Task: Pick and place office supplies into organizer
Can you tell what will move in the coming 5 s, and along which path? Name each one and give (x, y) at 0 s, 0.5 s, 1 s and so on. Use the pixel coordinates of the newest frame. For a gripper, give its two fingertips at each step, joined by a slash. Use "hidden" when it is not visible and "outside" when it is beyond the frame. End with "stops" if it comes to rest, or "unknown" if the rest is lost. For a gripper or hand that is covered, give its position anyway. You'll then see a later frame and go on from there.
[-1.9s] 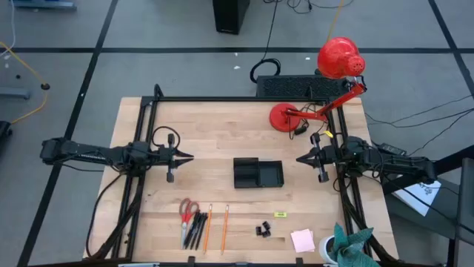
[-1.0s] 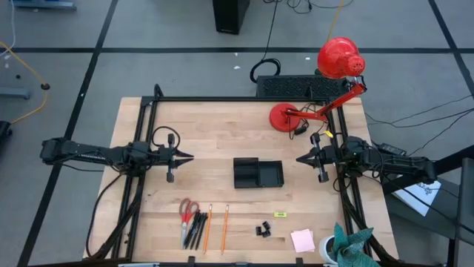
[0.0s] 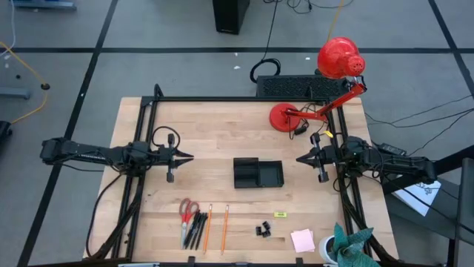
robot's left gripper: (194, 157)/(194, 160) (194, 157)/(194, 160) (194, 157)/(194, 160) (194, 157)/(194, 160) (194, 157)/(194, 159) (193, 153)/(193, 155) (192, 150)/(192, 152) stops
robot's right gripper: (296, 161)/(296, 161) (296, 161)/(296, 161) (296, 161)/(296, 161) (296, 161)/(296, 161) (296, 161)/(296, 161) (297, 159)/(297, 159) (297, 159)/(296, 158) (287, 186)/(285, 180) (284, 211)/(281, 197) (283, 220)/(280, 206) (281, 221)/(279, 208)

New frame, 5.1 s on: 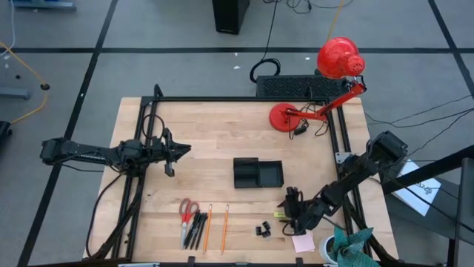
green eraser: (280, 214) (281, 213) (281, 213) (277, 208) (265, 197) (254, 185) (246, 179) stops
robot's right gripper: (280, 221)/(278, 208) (281, 217)/(280, 211) (279, 216)/(278, 213) (273, 211)/(273, 208) (255, 194)/(254, 191) (244, 184)/(244, 181) (243, 179)/(243, 176) (242, 180)/(242, 174) (254, 205)/(252, 197) (275, 228)/(270, 220) (272, 227)/(268, 219)

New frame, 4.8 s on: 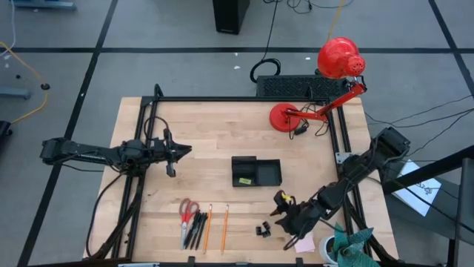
black binder clip: (266, 225) (266, 225) (266, 225) (266, 225) (266, 225) (266, 225) (263, 221) (260, 216) (253, 199) (248, 181) (246, 175)
robot's right gripper: (273, 222)/(269, 215) (274, 227)/(272, 221) (270, 222)/(271, 216) (271, 224)/(272, 219) (269, 225)/(270, 220) (267, 227)/(268, 222) (266, 228)/(267, 223) (266, 225)/(266, 225) (255, 198)/(255, 198) (248, 179)/(248, 179) (247, 180)/(247, 178)

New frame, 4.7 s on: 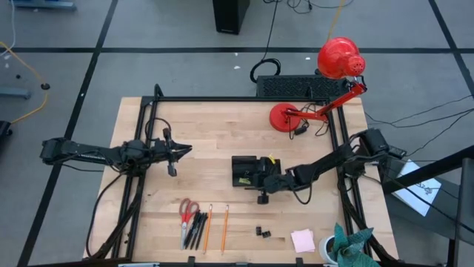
black binder clip: (266, 234) (266, 234) (266, 234) (266, 234) (266, 234) (266, 234) (266, 234) (266, 234) (265, 234) (257, 215) (249, 197)
robot's right gripper: (247, 178)/(247, 178) (246, 181)/(247, 176) (250, 192)/(249, 186) (259, 201)/(259, 201) (274, 233)/(270, 225) (270, 246)/(266, 236) (265, 243)/(262, 233) (267, 241)/(265, 234) (266, 238)/(266, 238) (259, 229)/(259, 229) (245, 185)/(245, 185)

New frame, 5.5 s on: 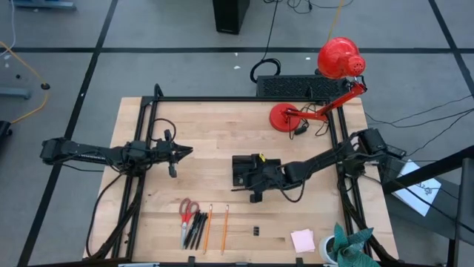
black binder clip: (256, 231) (256, 231) (256, 231) (256, 231) (256, 231) (256, 231) (256, 231) (253, 228) (247, 197) (243, 182) (241, 180)
robot's right gripper: (240, 175)/(240, 175) (240, 176)/(240, 174) (243, 197)/(242, 191) (252, 230)/(249, 224) (255, 228)/(250, 223) (252, 232)/(248, 227) (254, 234)/(250, 230) (250, 231)/(250, 231) (238, 191)/(238, 191) (242, 178)/(242, 178) (242, 177)/(242, 176)

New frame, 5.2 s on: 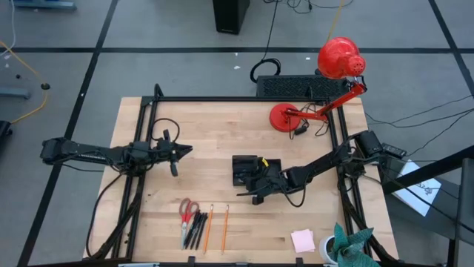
robot's left gripper: (193, 148)/(193, 150) (193, 148)/(193, 150) (194, 155)/(194, 157) (202, 171)/(202, 174) (198, 209)/(199, 212) (201, 213)/(202, 215) (209, 218)/(209, 219) (215, 208)/(221, 211) (209, 209)/(216, 213) (210, 214)/(217, 219) (209, 216)/(217, 221)
robot's right gripper: (241, 178)/(242, 175) (239, 182)/(239, 176) (253, 182)/(253, 182) (271, 172)/(271, 172) (284, 179)/(284, 179) (292, 169)/(292, 169) stops

